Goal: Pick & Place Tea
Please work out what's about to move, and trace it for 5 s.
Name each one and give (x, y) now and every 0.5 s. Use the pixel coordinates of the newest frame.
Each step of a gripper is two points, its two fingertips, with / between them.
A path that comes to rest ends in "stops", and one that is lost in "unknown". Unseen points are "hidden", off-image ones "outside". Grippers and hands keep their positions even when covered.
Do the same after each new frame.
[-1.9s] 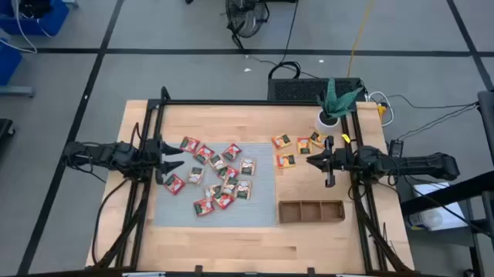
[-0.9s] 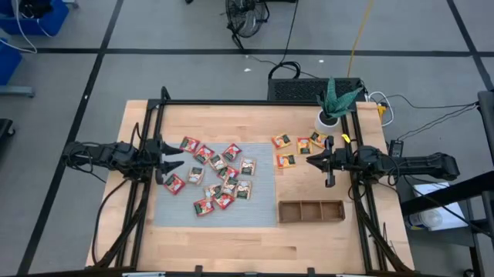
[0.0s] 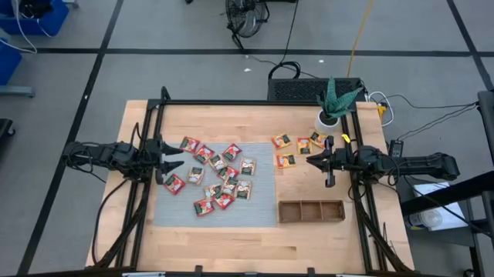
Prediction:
robot's right gripper: (305, 162)/(305, 161) (305, 162)/(305, 161) (305, 162)/(305, 161) (305, 162)/(305, 161) (305, 162)/(305, 161) (306, 160)/(306, 160) (304, 162)/(304, 160) (309, 147)/(317, 137) (314, 142)/(322, 135) (317, 143)/(325, 136) (317, 147)/(325, 140)

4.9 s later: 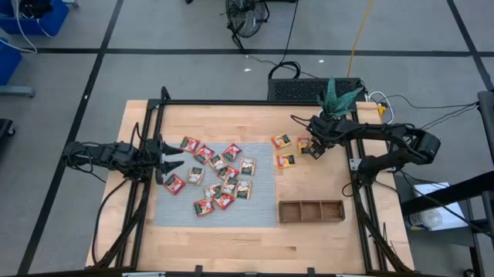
yellow tea bag: hidden hidden hidden hidden (320, 142) (323, 147) (327, 152) (330, 155) hidden hidden hidden
robot's right gripper: (318, 146)/(326, 140) (318, 148)/(324, 142) (320, 146)/(321, 144) (314, 149)/(322, 141) (320, 152)/(330, 143) (323, 151)/(327, 147) (318, 148)/(318, 148) (288, 157)/(288, 157) (302, 158)/(306, 147) (326, 164)/(335, 153) (324, 165)/(334, 157)

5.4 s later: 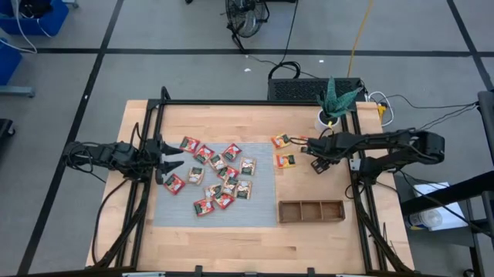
robot's right gripper: (324, 162)/(333, 156) (331, 166)/(336, 163) (327, 163)/(327, 163) (303, 168)/(303, 168) (312, 199)/(312, 199) (326, 223)/(326, 223) (329, 224)/(330, 223) (326, 219)/(327, 218) (323, 218)/(326, 215) (318, 215)/(321, 210) (298, 205)/(298, 195)

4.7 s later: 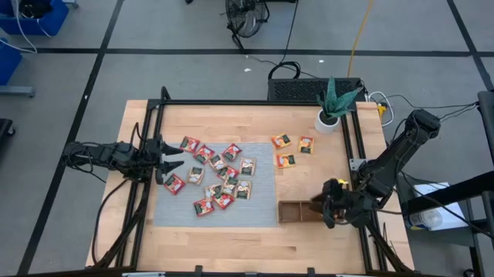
robot's right gripper: (307, 207)/(309, 200) (301, 184)/(304, 175) (297, 170)/(306, 161) (280, 203)/(281, 194) (292, 195)/(295, 186) (322, 218)/(327, 210) (324, 220)/(330, 213) (328, 218)/(334, 212) (340, 209)/(340, 209) (336, 199)/(336, 199) (335, 194)/(335, 194)

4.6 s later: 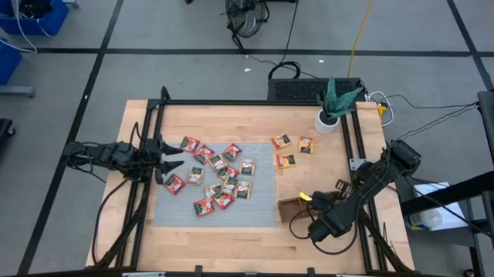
robot's right gripper: (335, 199)/(335, 199) (334, 193)/(335, 193) (331, 192)/(333, 188) (330, 200)/(330, 200) (330, 205)/(330, 205) (327, 202)/(327, 202) (327, 200)/(327, 200) (315, 179)/(315, 179) (282, 151)/(282, 151) (300, 136)/(304, 130) (303, 143)/(309, 135)

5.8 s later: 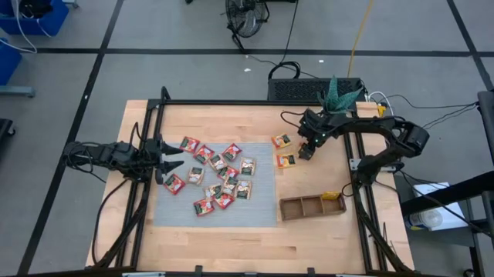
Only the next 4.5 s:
yellow tea bag: (305, 147) (303, 153) hidden hidden hidden hidden (303, 170) hidden hidden hidden
robot's right gripper: (303, 152)/(308, 147) (300, 158)/(303, 155) (301, 158)/(301, 158) (294, 149)/(294, 149) (306, 150)/(306, 150) (312, 165)/(312, 164) (300, 163)/(300, 163) (293, 183)/(298, 173) (301, 179)/(307, 169) (306, 175)/(309, 170)

